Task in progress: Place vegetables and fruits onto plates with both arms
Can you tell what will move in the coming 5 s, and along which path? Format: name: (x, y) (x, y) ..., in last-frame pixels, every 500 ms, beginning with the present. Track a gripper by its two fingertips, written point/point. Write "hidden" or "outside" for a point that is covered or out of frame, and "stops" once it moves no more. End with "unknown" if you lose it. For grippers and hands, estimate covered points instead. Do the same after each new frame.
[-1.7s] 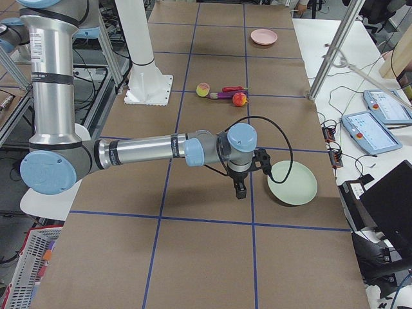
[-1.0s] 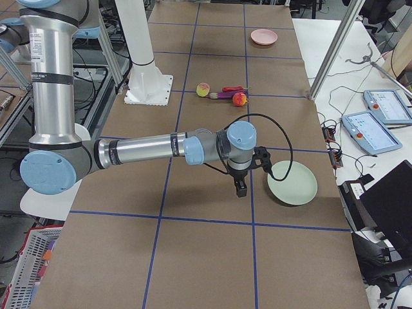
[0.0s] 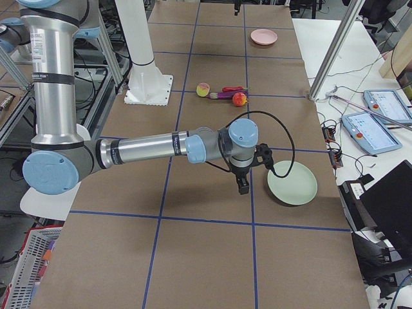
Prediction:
purple eggplant: (228, 95) (228, 95) (228, 95) (228, 95) (228, 95) (228, 95) (228, 95) (228, 95) (228, 95) (239, 82) (250, 69)
robot's left gripper: (237, 14)/(235, 17) (234, 36)/(233, 39) (227, 59)/(225, 63) (216, 74)/(215, 81) (213, 82)/(212, 90) (211, 83)/(209, 92) (213, 84)/(211, 93) (217, 90)/(216, 98) (218, 92)/(217, 99) (221, 92)/(221, 95) (240, 73)/(241, 75)

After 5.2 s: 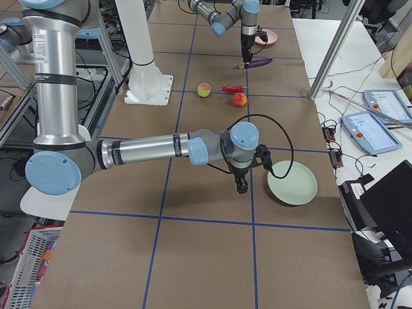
purple eggplant: (255, 63) (260, 50) (264, 37) (266, 32) stops
red pomegranate: (239, 99) hidden hidden hidden hidden (239, 99) (240, 99) (241, 99) (241, 99) (249, 103) (274, 120)
robot's left gripper: (247, 62)/(248, 64) (253, 42)/(254, 45) (255, 34)/(256, 37) (258, 31)/(258, 34) (261, 25)/(263, 32) (262, 25)/(264, 31) (257, 34)/(261, 40) (254, 39)/(258, 44) (250, 47)/(255, 53) (239, 67)/(245, 74) (228, 84)/(235, 91)
robot's right gripper: (233, 168)/(239, 187) (230, 155)/(239, 172) (233, 122)/(242, 136) (236, 98)/(243, 112) (235, 87)/(237, 100) (240, 89)/(238, 102) (243, 94)/(241, 106) (243, 92)/(240, 104) (241, 95)/(239, 107) (247, 94)/(245, 105) (274, 113)/(272, 125)

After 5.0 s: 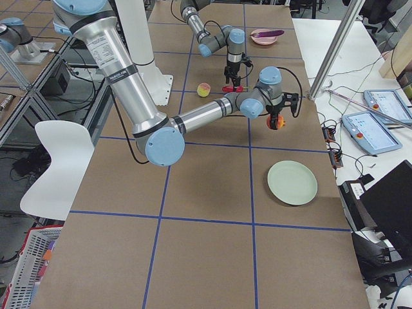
red chili pepper: (234, 89) (238, 87) (244, 83) (253, 62) (259, 46) (262, 35) (264, 37) stops
red pomegranate: (276, 122) (286, 156) (291, 181) (285, 190) (287, 192) stops
robot's left gripper: (228, 84)/(234, 91) (227, 90)/(231, 95) (239, 84)/(241, 85) (248, 64)/(250, 66) (251, 44)/(253, 46) (257, 34)/(258, 36) (264, 34)/(265, 37) (267, 29)/(270, 37) (267, 29)/(271, 36) (256, 23)/(260, 30) (241, 16)/(244, 21)
robot's right gripper: (276, 115)/(274, 128) (297, 157)/(296, 170) (292, 176)/(290, 188) (287, 162)/(286, 177) (265, 120)/(263, 135) (230, 89)/(225, 103) (206, 83)/(202, 95) stops

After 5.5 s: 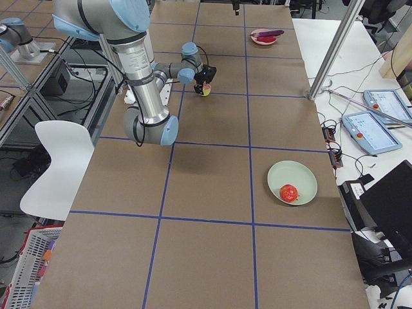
yellow-pink peach: (204, 89) (229, 100) (252, 117) (273, 146) (283, 167) (284, 178) stops
robot's left gripper: (234, 11)/(237, 16) (233, 9)/(235, 14) (231, 7)/(233, 12) (231, 6)/(233, 11) (232, 5)/(233, 11) (232, 5)/(233, 10) (231, 2)/(231, 8) (227, 0)/(225, 7) outside/(224, 5) outside/(226, 3) outside/(227, 2)
robot's right gripper: (207, 84)/(202, 95) (222, 88)/(217, 98) (260, 112)/(257, 123) (282, 147)/(279, 158) (289, 166)/(285, 178) (291, 164)/(287, 178) (279, 152)/(276, 168) (252, 157)/(250, 176) (237, 166)/(238, 186) (229, 166)/(230, 187) (226, 166)/(228, 186)

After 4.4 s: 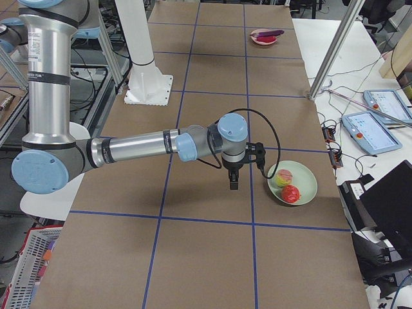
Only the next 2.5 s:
robot's right gripper: (231, 166)/(232, 186) (226, 166)/(228, 186) (225, 165)/(227, 185) (222, 167)/(226, 187) (224, 168)/(227, 189) (225, 171)/(228, 191)

